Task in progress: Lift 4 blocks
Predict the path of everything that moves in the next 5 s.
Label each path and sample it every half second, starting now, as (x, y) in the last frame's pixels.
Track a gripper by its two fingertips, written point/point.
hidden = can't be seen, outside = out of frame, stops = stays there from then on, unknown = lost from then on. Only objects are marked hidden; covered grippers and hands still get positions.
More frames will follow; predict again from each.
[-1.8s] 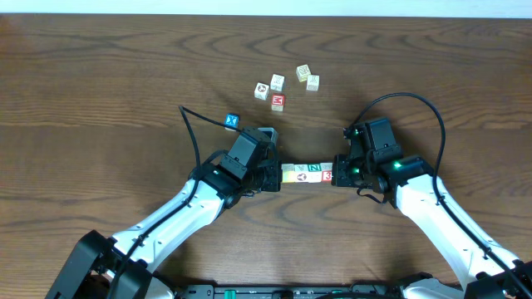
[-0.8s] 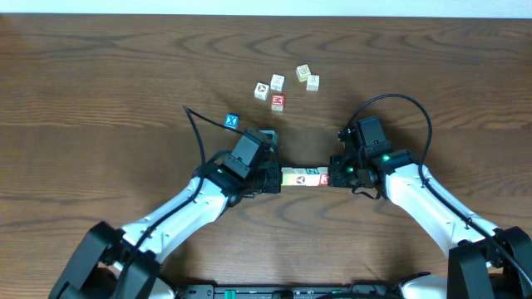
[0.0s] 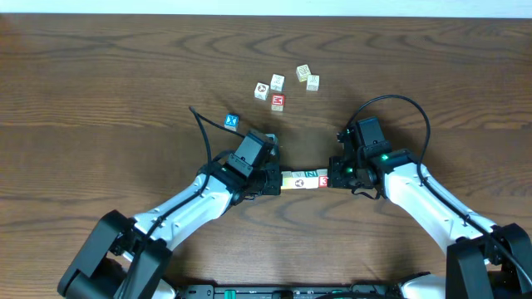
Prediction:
white block with ball picture: (298, 180) (295, 182) (296, 184) (295, 185) (295, 188) stops
green N block: (312, 179) (308, 182) (308, 185) (308, 186) (308, 188) stops
block with red 3: (324, 179) (320, 182) (320, 187) (320, 187) (320, 189) stops
robot's left gripper: (278, 179)/(279, 179) (275, 179)/(276, 179) (276, 179)/(277, 179) (275, 183)/(276, 183) (275, 184)/(276, 184) (272, 187)/(276, 187) (270, 186)/(274, 186) (255, 166)/(260, 167) (195, 111)/(215, 110) (172, 114)/(205, 112) (171, 115)/(205, 113)
robot's right gripper: (331, 176)/(331, 176) (327, 180)/(327, 180) (328, 187)/(328, 187) (327, 186)/(327, 186) (328, 190)/(328, 190) (328, 194)/(331, 194) (337, 195)/(338, 195) (327, 163)/(335, 163) (339, 114)/(372, 118) (349, 108)/(389, 115) (349, 113)/(390, 120)

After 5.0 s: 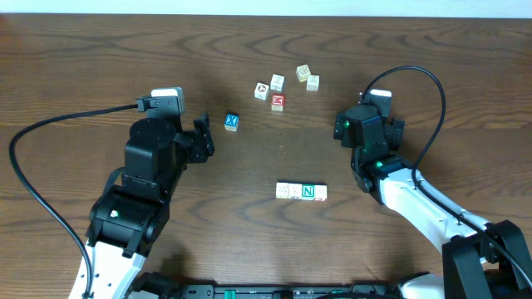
robot's left gripper: (171, 115)/(205, 113) (168, 90)/(204, 89) (125, 107)/(167, 110) (125, 150)/(163, 148) (120, 160)/(157, 157) (132, 171)/(165, 167) stops
robot's right gripper: (349, 113)/(390, 120) (349, 113)/(390, 120) (349, 113)/(390, 120) (349, 113)/(390, 120) (349, 113)/(390, 120) (349, 113)/(390, 120) (350, 113)/(390, 120) (350, 113)/(390, 120) (361, 120)/(404, 129) (404, 141)/(444, 155) (409, 157)/(448, 171)

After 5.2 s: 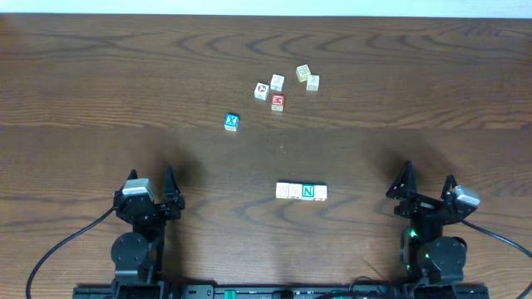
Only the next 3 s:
robot's right gripper: (409, 162)/(447, 177) (402, 165)/(445, 175) stops

